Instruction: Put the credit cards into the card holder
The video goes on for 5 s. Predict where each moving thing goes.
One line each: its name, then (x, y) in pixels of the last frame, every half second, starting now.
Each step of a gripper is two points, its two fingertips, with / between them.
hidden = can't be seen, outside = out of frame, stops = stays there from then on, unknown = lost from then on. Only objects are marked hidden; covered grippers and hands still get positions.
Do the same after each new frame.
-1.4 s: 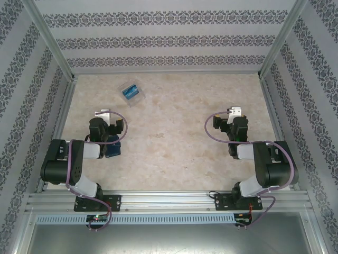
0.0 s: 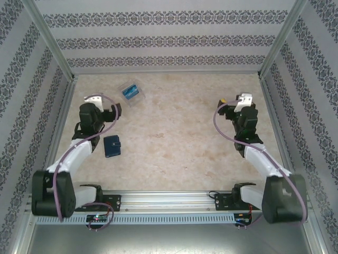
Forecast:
dark blue card holder wallet: (112, 146) (112, 146) (112, 146) (112, 147) (124, 145) (136, 143) (141, 142) (151, 138) (156, 137) (160, 137) (160, 137)
robot's left gripper: (99, 106)/(117, 105) (104, 149)/(119, 139) (107, 153)/(116, 147) (101, 150)/(113, 144) (113, 144)/(123, 140) (129, 144)/(140, 139) (132, 145)/(138, 142) (144, 140)/(145, 140) (152, 134)/(153, 134) (155, 137)/(155, 137) (155, 136)/(155, 136)
robot's right gripper: (224, 100)/(243, 102) (191, 117)/(208, 119) (176, 122)/(193, 121) (172, 123)/(188, 122) (171, 122)/(186, 122) (171, 123)/(187, 123) (168, 125)/(183, 126) (163, 129)/(172, 130) (157, 138)/(164, 137) (161, 135)/(167, 134) (163, 134)/(163, 134)

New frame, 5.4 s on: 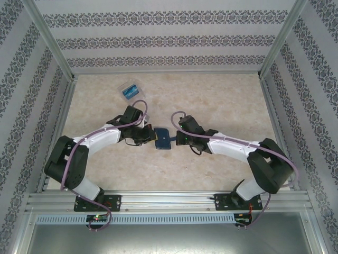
dark blue card holder wallet: (163, 138) (181, 143) (178, 143) (176, 143) (175, 142) (172, 144) stops
robot's left gripper: (156, 139)/(156, 139) (163, 144)/(169, 141) (161, 142)/(174, 137) (161, 142)/(173, 136) (159, 140)/(170, 135) (160, 141)/(161, 140) stops
robot's right gripper: (180, 135)/(180, 135) (192, 136)/(192, 136) (186, 134)/(186, 134) (183, 133)/(183, 133) (182, 133)/(182, 133) (185, 132)/(192, 134) (170, 135)/(178, 135) (173, 139)/(181, 140) (175, 143)/(181, 144) (176, 143)/(182, 144) (178, 144)/(183, 145)

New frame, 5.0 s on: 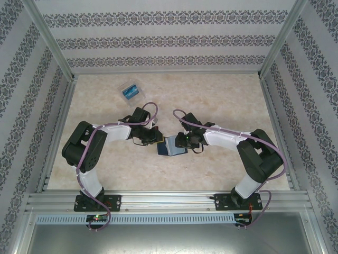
dark blue card holder wallet: (172, 145) (172, 145) (172, 145) (172, 144) (167, 143) stops
robot's left gripper: (162, 141)/(163, 140) (162, 141)/(163, 140) (163, 141)/(164, 141) (164, 140)/(164, 139) (153, 137)/(156, 134) (142, 129)/(147, 126) (129, 125)/(136, 121) (125, 121)/(134, 117) (123, 100)/(132, 94) (125, 96)/(131, 92) (124, 96)/(130, 93)
robot's right gripper: (178, 144)/(183, 145) (176, 146)/(180, 146) (169, 144)/(174, 145) (166, 146)/(169, 147) (167, 148)/(170, 149) (162, 147)/(169, 146) (159, 145)/(169, 141) (165, 130)/(179, 126) (182, 126)/(197, 124) (186, 127)/(201, 126) (186, 128)/(201, 127)

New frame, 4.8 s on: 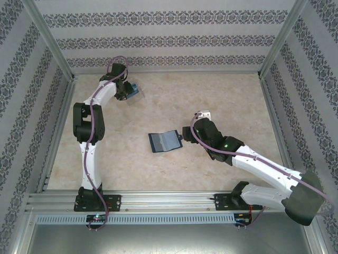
clear plastic box with cards: (131, 93) (130, 94) (129, 94) (129, 94) (130, 94) (130, 95) (138, 98) (150, 101) (163, 105) (170, 108) (172, 109)
robot's left gripper: (125, 96)/(130, 92) (123, 97)/(129, 93) (121, 100)/(129, 95) (121, 100)/(128, 96) (119, 102)/(126, 98) (121, 103)/(124, 102) (131, 107)/(131, 107) (168, 115)/(173, 110) (140, 105)/(147, 97) (110, 119)/(126, 107) (106, 124)/(122, 114)
robot's right gripper: (186, 128)/(201, 127) (186, 128)/(200, 127) (186, 128)/(200, 127) (186, 129)/(200, 128) (185, 129)/(200, 128) (185, 130)/(199, 129) (185, 129)/(199, 128) (197, 125)/(210, 129) (186, 118)/(197, 123) (172, 113)/(183, 117) (174, 110)/(184, 114)

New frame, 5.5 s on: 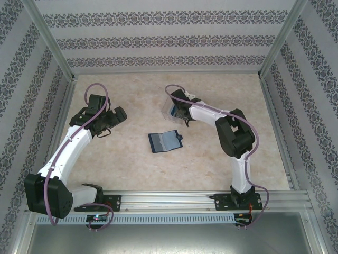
clear plastic box with cards: (175, 110) (183, 111) (191, 112) (200, 113) (200, 113) (200, 112) (203, 113) (204, 113) (205, 113) stops
robot's left gripper: (105, 126)/(122, 116) (107, 133)/(124, 124) (106, 140)/(123, 131) (107, 142)/(124, 132) (108, 142)/(124, 132) (109, 141)/(125, 132) stops
robot's right gripper: (183, 113)/(192, 114) (207, 109)/(217, 110) (193, 102)/(204, 104) (194, 106)/(206, 106) (198, 107)/(210, 108) (192, 105)/(204, 106) (198, 111)/(210, 112) (201, 110)/(212, 109) (203, 110)/(211, 109) (204, 110)/(210, 109) (206, 109)/(209, 109)

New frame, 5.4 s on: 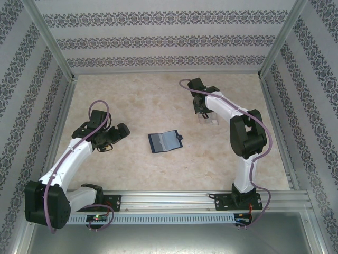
orange credit card: hidden hidden hidden hidden hidden hidden hidden (185, 131) (173, 139) (169, 141) (167, 142)
robot's left gripper: (111, 143)/(126, 133) (111, 143)/(127, 133) (112, 143)/(128, 133) (114, 142)/(129, 132) (114, 142)/(129, 133) (113, 142)/(129, 132) (118, 141)/(132, 131) (132, 146)/(146, 139) (143, 148)/(154, 145) (145, 148)/(151, 146) (147, 147)/(149, 147)
robot's right gripper: (207, 109)/(208, 109) (207, 108)/(207, 108) (208, 104)/(208, 104) (205, 106)/(205, 106) (203, 109)/(207, 109) (205, 108)/(205, 108) (202, 100)/(202, 100) (186, 131)/(186, 131) (175, 137)/(175, 137) (172, 138)/(172, 138) (169, 138)/(169, 138)

